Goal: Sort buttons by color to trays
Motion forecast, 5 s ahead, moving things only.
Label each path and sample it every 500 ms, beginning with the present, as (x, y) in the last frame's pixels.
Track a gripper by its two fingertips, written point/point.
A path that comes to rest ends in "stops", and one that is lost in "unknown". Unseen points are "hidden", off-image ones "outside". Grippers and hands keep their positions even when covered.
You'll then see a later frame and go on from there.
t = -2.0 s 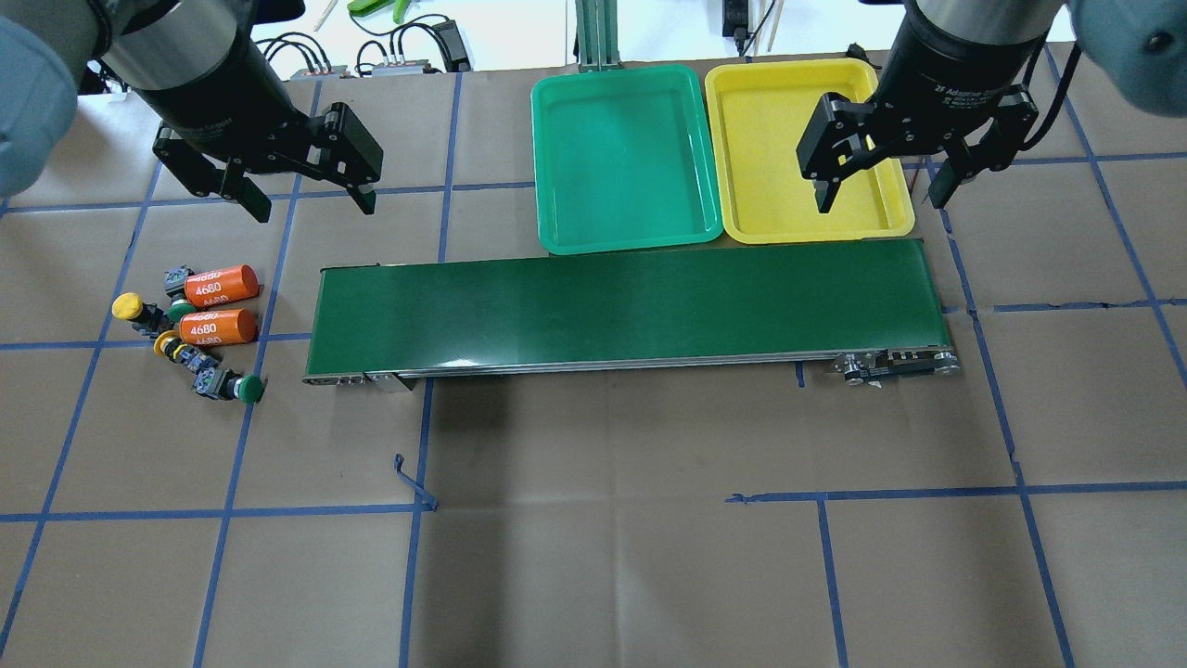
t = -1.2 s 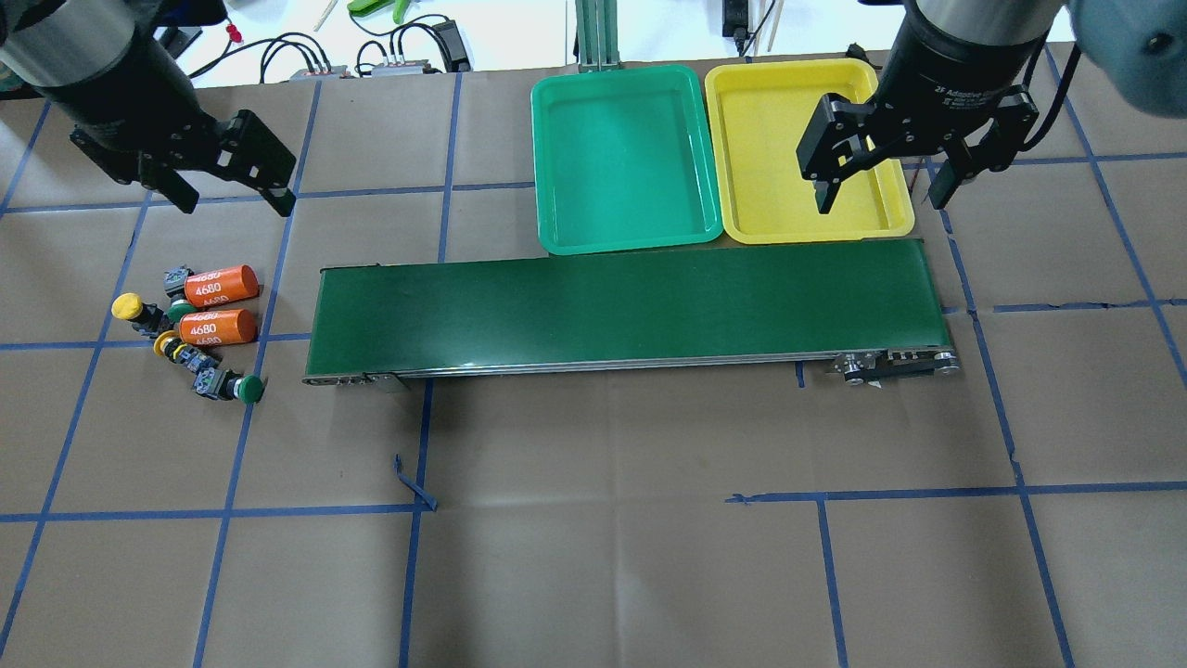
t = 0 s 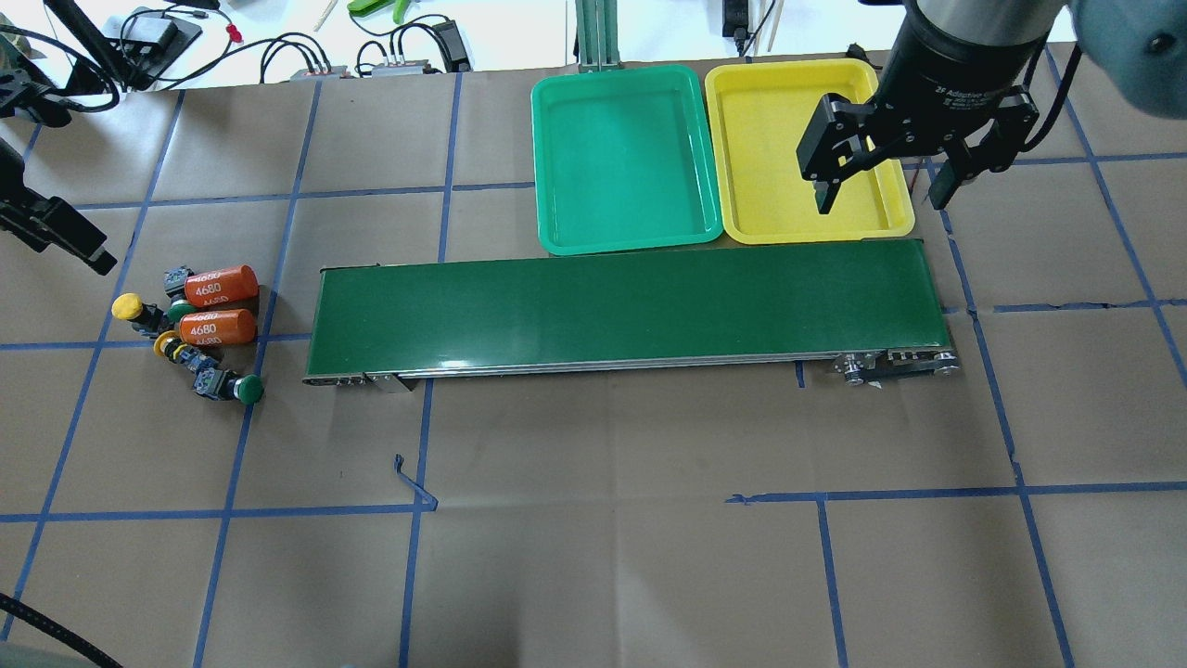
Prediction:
yellow push button: (141, 314) (141, 314) (141, 314) (141, 314) (141, 314) (139, 314) (183, 300) (228, 286) (277, 279) (334, 286) (345, 292)
robot's left gripper: (51, 249)/(109, 269) (63, 277)/(110, 299) (99, 288)/(143, 311) (123, 301)/(162, 320) (132, 307)/(160, 319) (131, 305)/(155, 316) (129, 298)/(148, 305) (181, 276)/(202, 285) (278, 271)/(305, 276) (322, 278)/(351, 283) (334, 284)/(363, 289)
robot's right gripper: (824, 205)/(928, 203) (823, 205)/(927, 202) (824, 204)/(928, 201) (824, 203)/(928, 200) (824, 203)/(928, 200) (824, 206)/(927, 200) (820, 209)/(918, 191) (817, 228)/(893, 185) (787, 267)/(814, 196) (774, 271)/(774, 197) (757, 305)/(751, 234)

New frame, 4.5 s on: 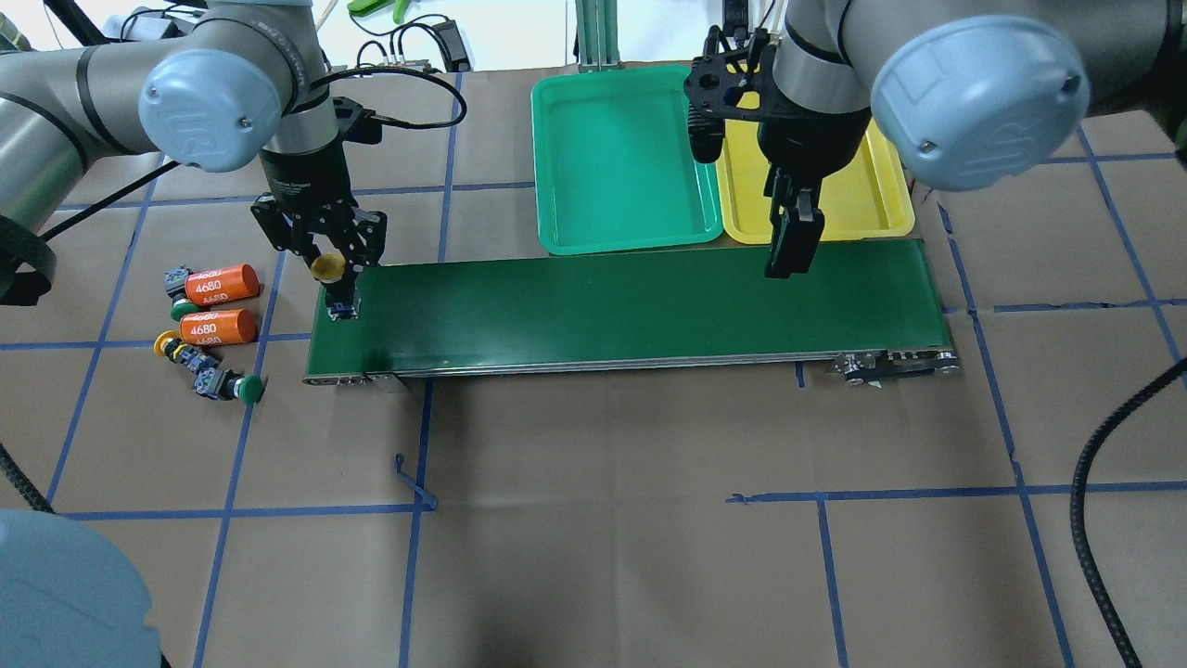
yellow push button: (336, 286) (345, 293) (379, 286) (404, 291) (421, 300) (439, 307) (470, 309) (509, 306) (546, 304) (585, 303) (624, 301)
robot's left gripper: (323, 278)/(351, 283) (335, 285)/(363, 290) (362, 279)/(390, 286) (393, 282)/(420, 290) (384, 284)/(430, 297) (370, 262)/(431, 276) (287, 241)/(355, 252) (184, 266)/(239, 282) (163, 288)/(201, 316) (175, 277)/(191, 319) (200, 277)/(199, 324)
robot's right gripper: (774, 273)/(773, 199) (757, 305)/(750, 234) (751, 315)/(736, 244) (742, 313)/(727, 242) (743, 312)/(728, 241) (745, 312)/(729, 241) (745, 312)/(729, 240) (745, 312)/(729, 241) (744, 307)/(730, 236) (709, 306)/(706, 236) (648, 307)/(649, 243)

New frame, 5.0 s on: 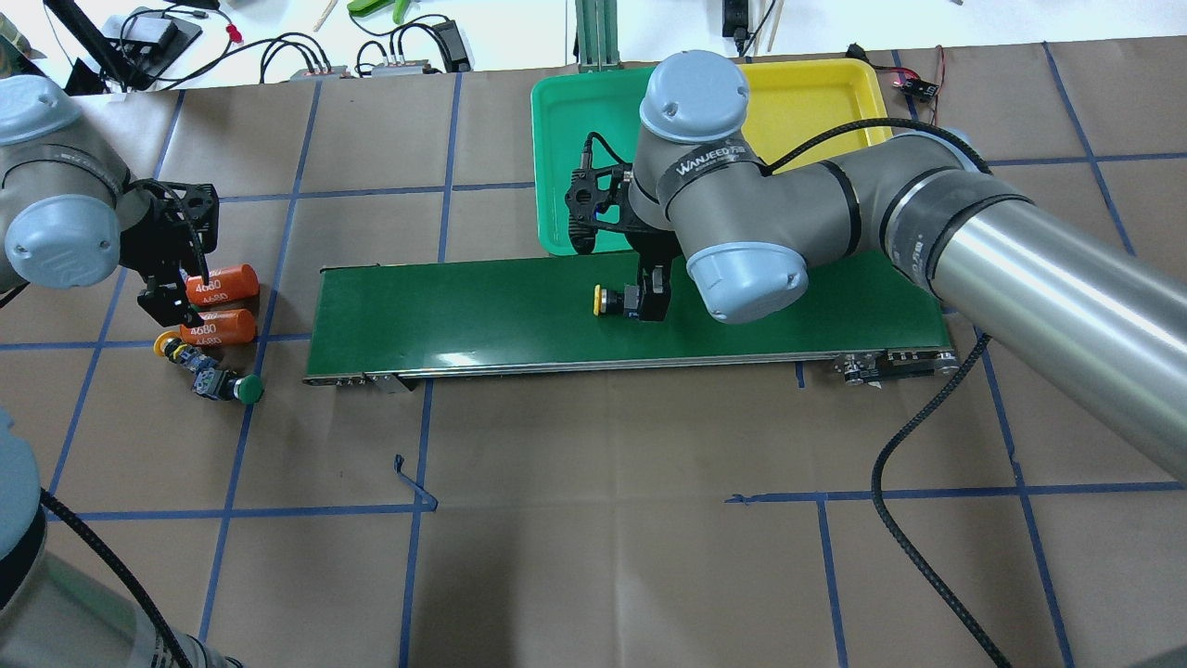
yellow push button: (625, 301) (663, 298) (700, 296) (741, 278) (797, 223) (814, 198) (798, 198) stops
orange cylinder marked 4680: (217, 328) (218, 327) (216, 315) (236, 297) (318, 290) (367, 310) (405, 323) (446, 310) (485, 301) (523, 300) (561, 298)
robot's left gripper: (202, 278)/(199, 324) (220, 298)/(215, 342) (223, 304)/(218, 337) (224, 280)/(220, 310) (311, 266)/(305, 298) (378, 298)/(373, 329) (344, 281)/(340, 335) (252, 289)/(239, 346) (218, 328)/(183, 384) (236, 355)/(201, 410) (244, 366)/(214, 414)
robot's right gripper: (647, 308)/(648, 244) (659, 321)/(659, 261) (715, 325)/(716, 277) (746, 304)/(746, 276) (803, 243)/(798, 215) (835, 197)/(829, 171) (808, 200)/(802, 165) (809, 190)/(803, 129) (765, 231)/(762, 164) (741, 275)/(738, 206) (730, 285)/(727, 216)

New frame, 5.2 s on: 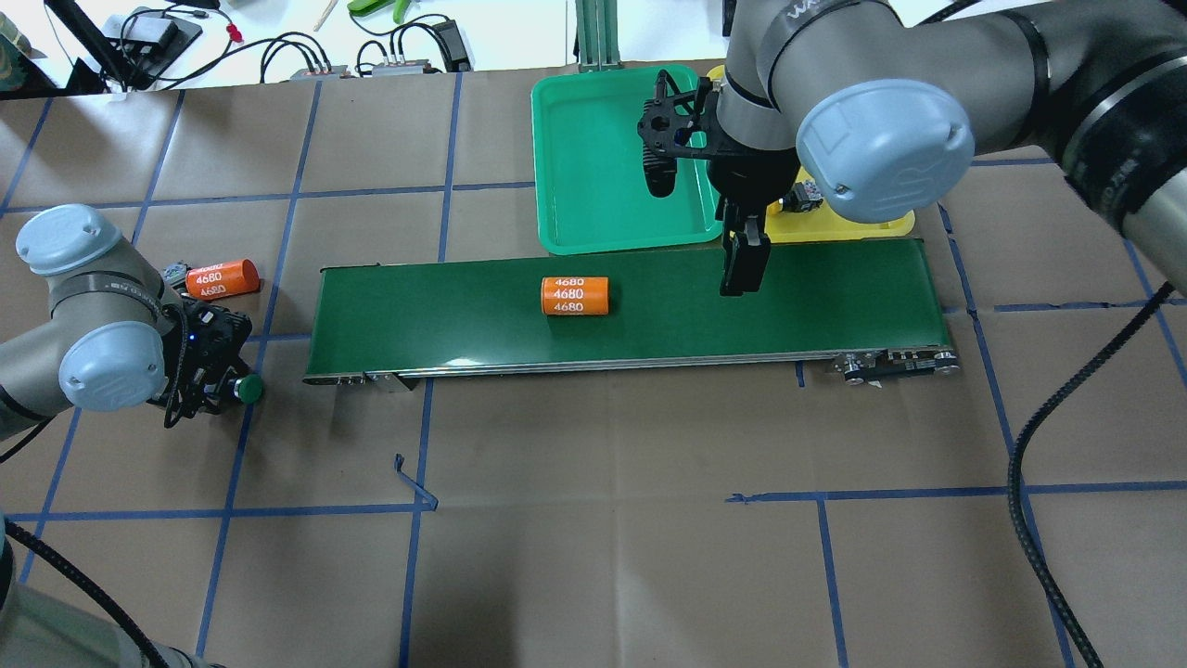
orange cylinder marked 4680: (575, 297) (614, 294) (653, 292) (693, 291) (731, 289) (771, 287) (811, 285) (852, 282) hidden hidden hidden
green push button: (230, 386) (222, 377) (270, 341) (338, 313) (378, 319) (404, 317) (440, 315) (479, 312) (518, 310) (557, 308) (596, 306)
robot's left gripper: (241, 369)/(217, 410) (228, 368)/(215, 392) (246, 327)/(238, 353) (342, 310)/(338, 336) (363, 305)/(360, 331) (318, 276)/(312, 335) (223, 291)/(212, 350) (207, 322)/(173, 377) (204, 337)/(164, 388) (216, 342)/(188, 377) (215, 337)/(202, 356)
robot's right gripper: (729, 290)/(725, 221) (728, 297)/(724, 228) (726, 292)/(722, 223) (726, 292)/(722, 223) (725, 293)/(722, 224) (724, 293)/(721, 224) (686, 302)/(684, 233) (618, 313)/(622, 247) (564, 322)/(572, 257) (548, 330)/(555, 266) (597, 332)/(600, 269)

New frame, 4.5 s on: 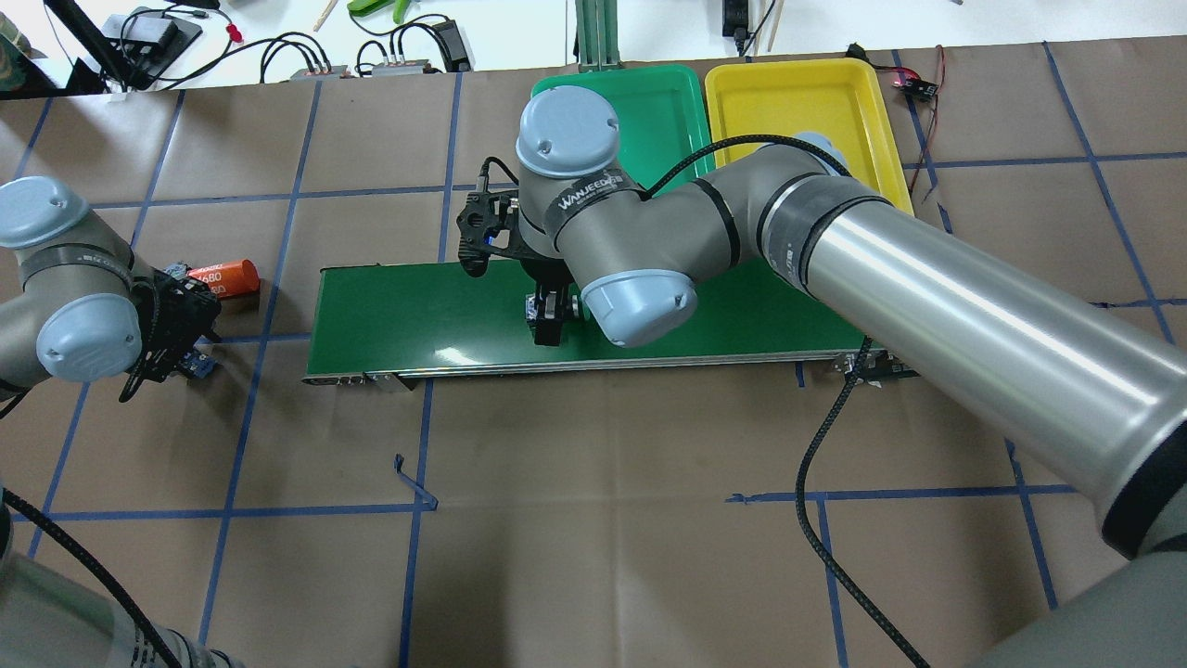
green push button: (558, 308) (597, 306) (640, 285) (683, 263) (708, 224) (684, 166) (640, 177) (625, 186) (625, 186) (625, 186) hidden
yellow push button: (185, 354) (185, 338) (248, 330) (310, 323) (365, 317) (403, 315) (439, 313) (476, 311) (514, 309) (552, 307) (590, 306)
orange cylinder marked 4680: (223, 280) (223, 280) hidden hidden hidden (223, 280) (223, 280) (223, 279) (238, 270) (262, 256) (329, 286)
robot's left gripper: (216, 342)/(189, 376) (216, 336)/(203, 355) (268, 305)/(258, 326) (340, 299)/(336, 320) (363, 289)/(359, 327) (299, 237)/(301, 294) (211, 223)/(219, 274) (225, 248)/(231, 295) (235, 260)/(236, 296) (249, 247)/(248, 274) (361, 283)/(357, 313)
robot's right gripper: (549, 330)/(556, 266) (599, 332)/(602, 270) (641, 334)/(643, 279) (681, 300)/(680, 272) (722, 233)/(720, 204) (689, 174)/(687, 147) (638, 192)/(637, 160) (656, 206)/(653, 147) (697, 255)/(691, 191) (686, 290)/(687, 225) (641, 307)/(646, 245)

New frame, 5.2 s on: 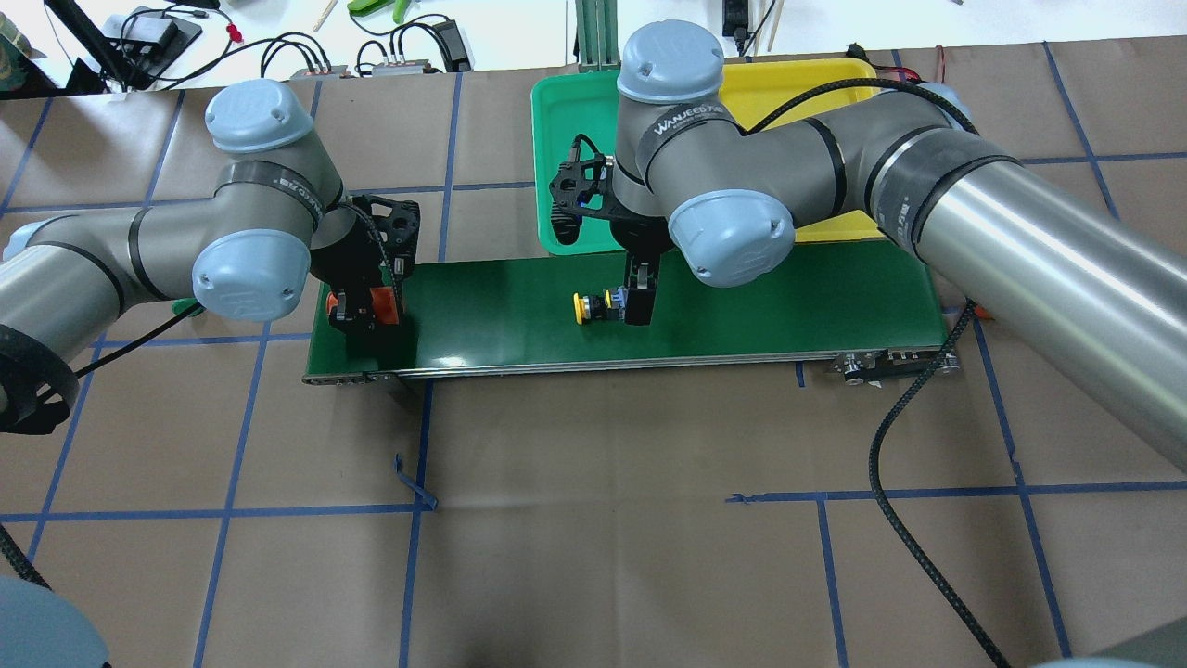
yellow push button: (605, 306) (645, 304) (684, 303) (725, 300) (775, 260) (805, 200) (800, 180) (794, 159) (792, 152) hidden hidden
orange cylinder marked 4680: (364, 308) (399, 315) (437, 313) (476, 307) (516, 303) (556, 300) (595, 298) (635, 296) (675, 294) (715, 292) (754, 291)
green push button: (182, 291) (182, 291) (182, 291) (182, 291) (182, 291) (182, 290) (183, 284) (183, 278) (228, 278) (316, 290) (385, 310)
robot's left gripper: (380, 299)/(375, 329) (371, 286)/(363, 340) (299, 248)/(281, 304) (246, 240)/(206, 287) (210, 253)/(165, 298) (200, 270)/(156, 312) (201, 275)/(162, 312) (193, 278)/(175, 296) (224, 268)/(210, 290) (314, 285)/(311, 308) (374, 294)/(376, 320)
robot's right gripper: (634, 317)/(639, 256) (637, 331)/(636, 270) (676, 335)/(671, 279) (728, 321)/(724, 289) (781, 278)/(775, 256) (800, 192)/(794, 170) (800, 154)/(794, 135) (804, 162)/(794, 124) (821, 175)/(807, 119) (802, 254)/(792, 189) (743, 331)/(743, 262)

